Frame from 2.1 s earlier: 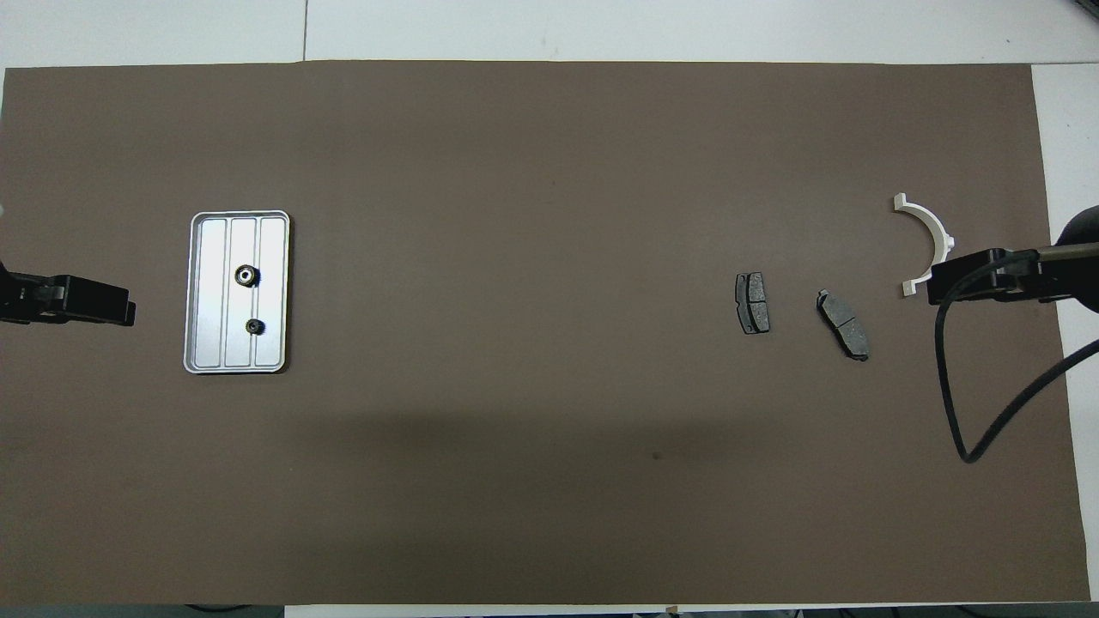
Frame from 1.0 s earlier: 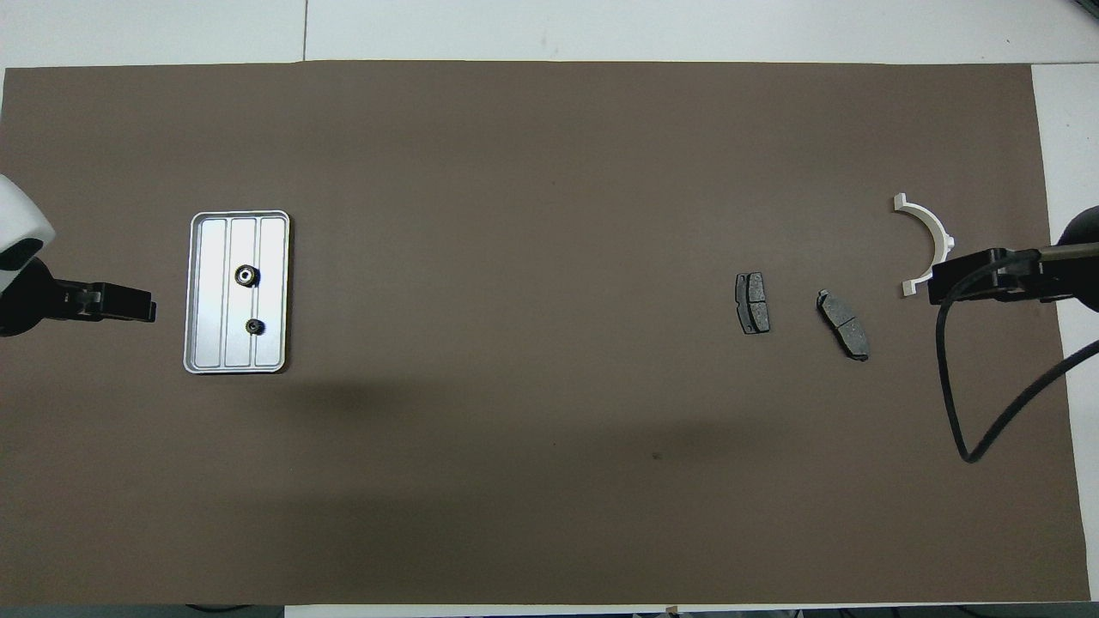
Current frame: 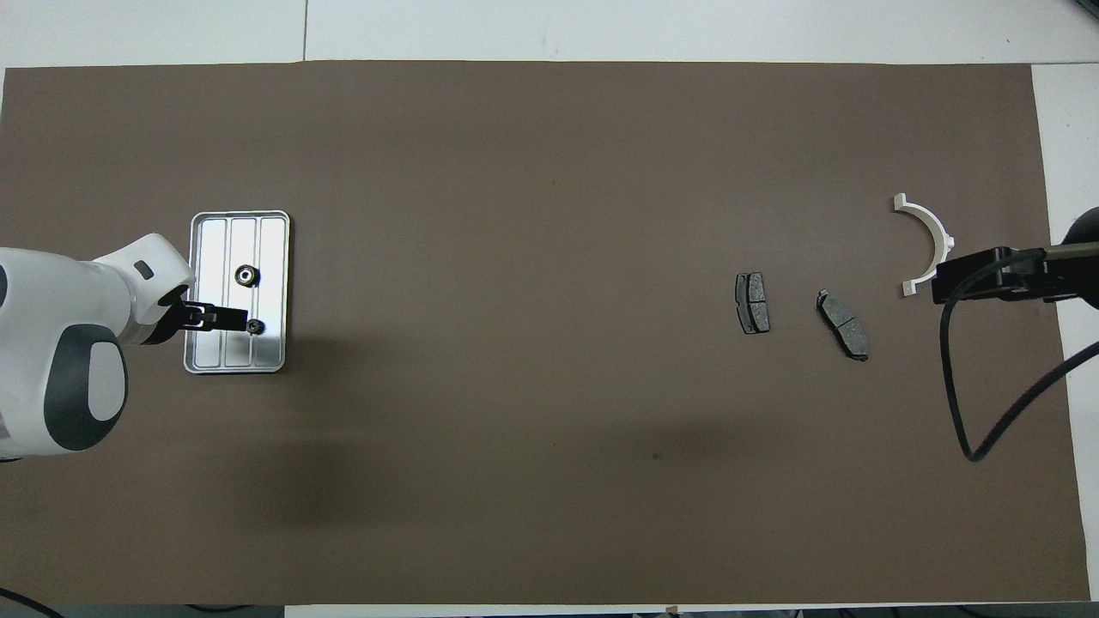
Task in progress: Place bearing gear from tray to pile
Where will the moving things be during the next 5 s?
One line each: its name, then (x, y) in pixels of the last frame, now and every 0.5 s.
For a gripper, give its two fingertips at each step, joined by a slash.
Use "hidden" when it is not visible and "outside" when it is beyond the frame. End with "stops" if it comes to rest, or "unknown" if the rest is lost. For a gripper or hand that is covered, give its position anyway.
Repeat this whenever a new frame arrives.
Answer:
robot's left gripper: (236, 317)/(172, 312) (255, 313)/(199, 309) (268, 312)/(213, 310) (270, 321)/(215, 319) (271, 327)/(220, 326) (262, 328)/(237, 327) (257, 328)/(243, 327) (249, 315)/(233, 315) (312, 267)/(295, 269) (479, 304)/(462, 307) (532, 319)/(517, 322)
robot's right gripper: (1045, 290)/(941, 291) (1047, 290)/(943, 291) (1047, 290)/(943, 291) (1048, 290)/(943, 291) (1048, 290)/(944, 290) (1051, 290)/(946, 290) (1051, 290)/(946, 290) (1051, 290)/(947, 290) (1052, 291)/(947, 291) (1045, 299)/(944, 302) (944, 288)/(865, 290)

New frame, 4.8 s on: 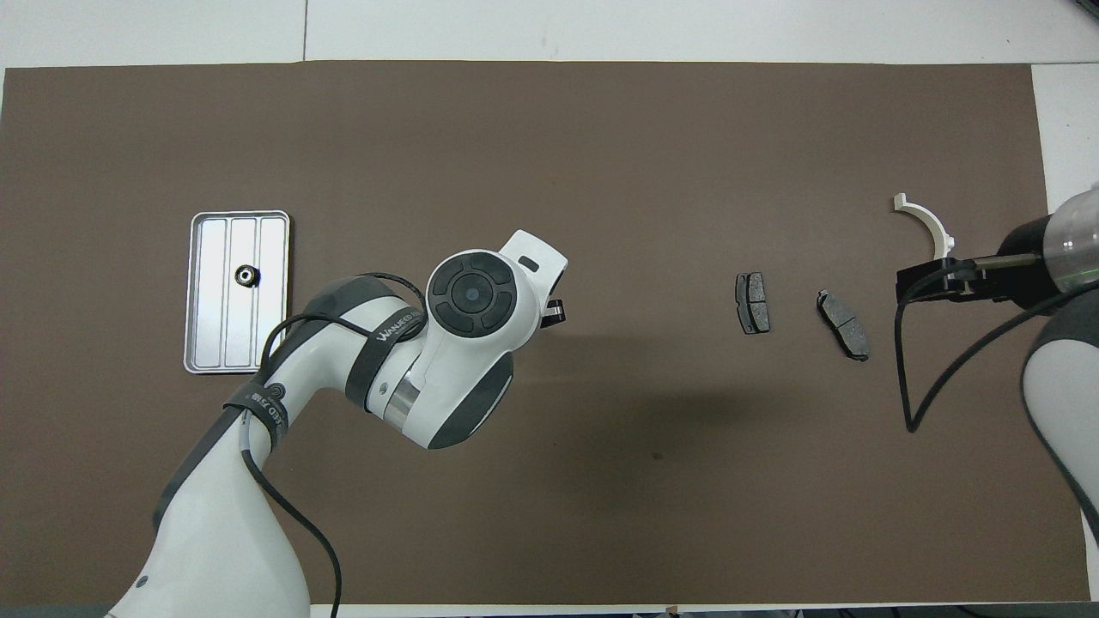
robot's left gripper: (524, 319)/(509, 323) (533, 317)/(519, 321) (535, 319)/(511, 324) (410, 267)/(344, 270) (233, 241)/(167, 238) (276, 251)/(215, 247) (258, 260)/(199, 259) (267, 280)/(214, 279) (258, 278)/(232, 277) (248, 266)/(226, 266) (217, 227)/(192, 228)
robot's right gripper: (990, 291)/(901, 293) (894, 277)/(823, 274) (850, 269)/(785, 261) (831, 271)/(767, 261) (686, 311)/(623, 291) (566, 335)/(507, 312) (552, 319)/(497, 297) (557, 316)/(503, 293) (556, 325)/(502, 307) (550, 328)/(505, 312) (531, 322)/(517, 317)

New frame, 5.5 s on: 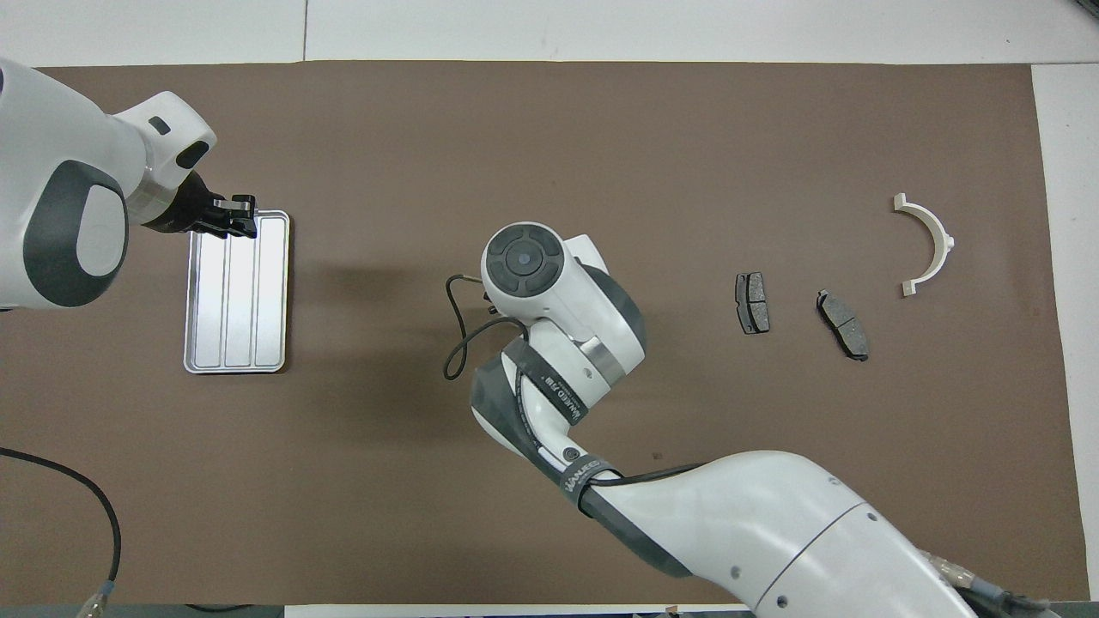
robot's left gripper: (247, 228)/(223, 228) (301, 231)/(276, 234) (507, 296)/(482, 299) (545, 329)/(522, 332) (530, 341)/(508, 343) (537, 335)/(514, 336) (537, 337)/(515, 338) (540, 338)/(510, 340) (520, 297)/(459, 302) (296, 184)/(224, 190) (121, 164)/(28, 178)
robot's right gripper: (549, 312)/(535, 308) (749, 205)/(732, 205) (814, 204)/(800, 205) (811, 206)/(796, 207) (831, 207)/(780, 213) (863, 207)/(794, 217) (846, 213)/(776, 222) (846, 214)/(776, 222) (833, 218)/(762, 221) (642, 287)/(576, 267) (546, 333)/(489, 310)

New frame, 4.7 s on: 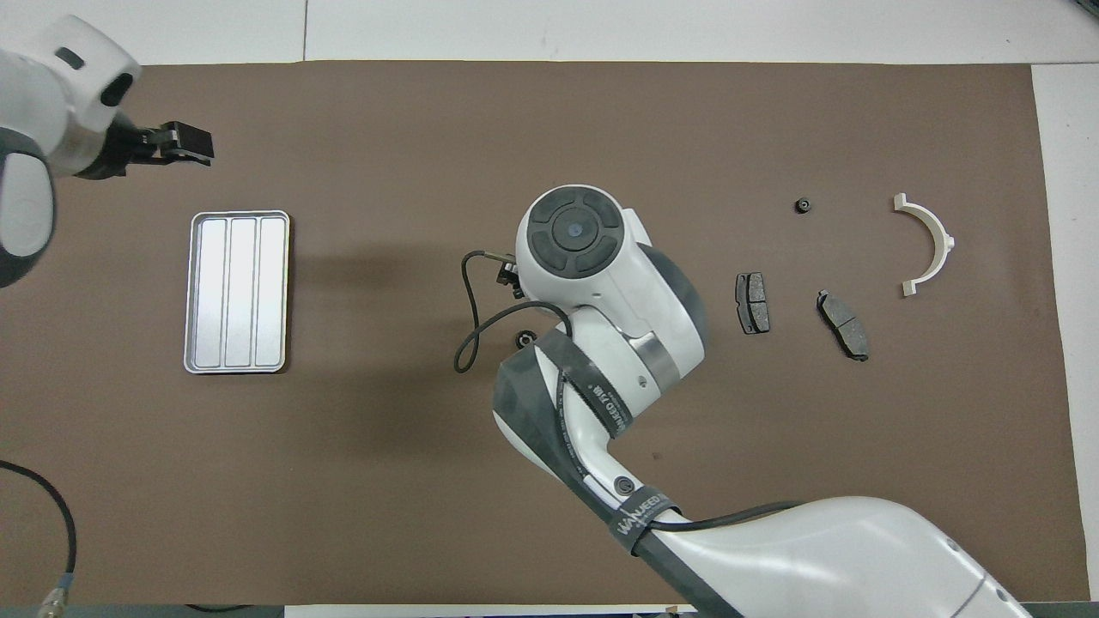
larger bearing gear with silver centre: (525, 340) hidden hidden hidden hidden hidden hidden hidden hidden (762, 225) (762, 225)
robot's left gripper: (188, 153)/(108, 163) (99, 220)/outside (86, 264)/outside (71, 281)/outside (98, 293)/outside (97, 276)/outside (103, 271)/(4, 279) (109, 287)/(10, 294) (123, 302)/(25, 308) (124, 287)/(26, 293) (124, 254)/(26, 259)
robot's right gripper: (586, 313)/(524, 290) (541, 331)/(486, 308) (552, 338)/(498, 315) (554, 343)/(505, 323) (537, 336)/(518, 328) (618, 280)/(596, 274) (797, 209)/(772, 209) (789, 219)/(767, 220) (773, 218)/(752, 219) (789, 213)/(741, 217) (814, 204)/(756, 207)

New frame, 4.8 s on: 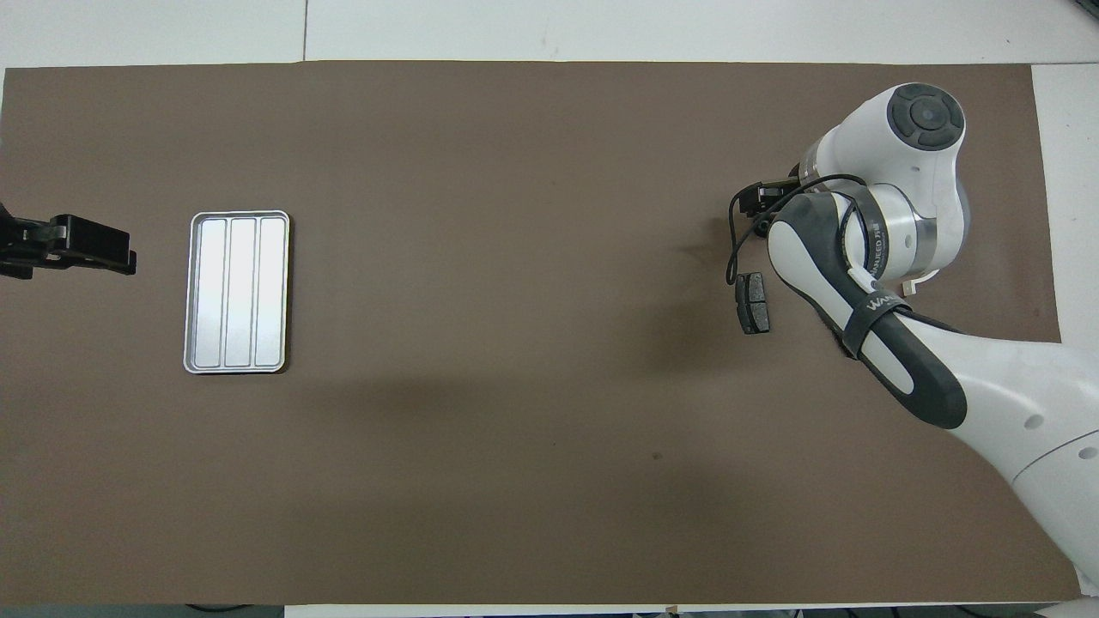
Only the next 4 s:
robot's right gripper: (810, 207)/(752, 210) (827, 198)/(768, 200) (859, 195)/(793, 197) (943, 230)/(857, 230) (1013, 300)/(909, 302) (998, 314)/(899, 313) (1006, 313)/(907, 309) (1023, 308)/(921, 305) (1028, 302)/(924, 300)

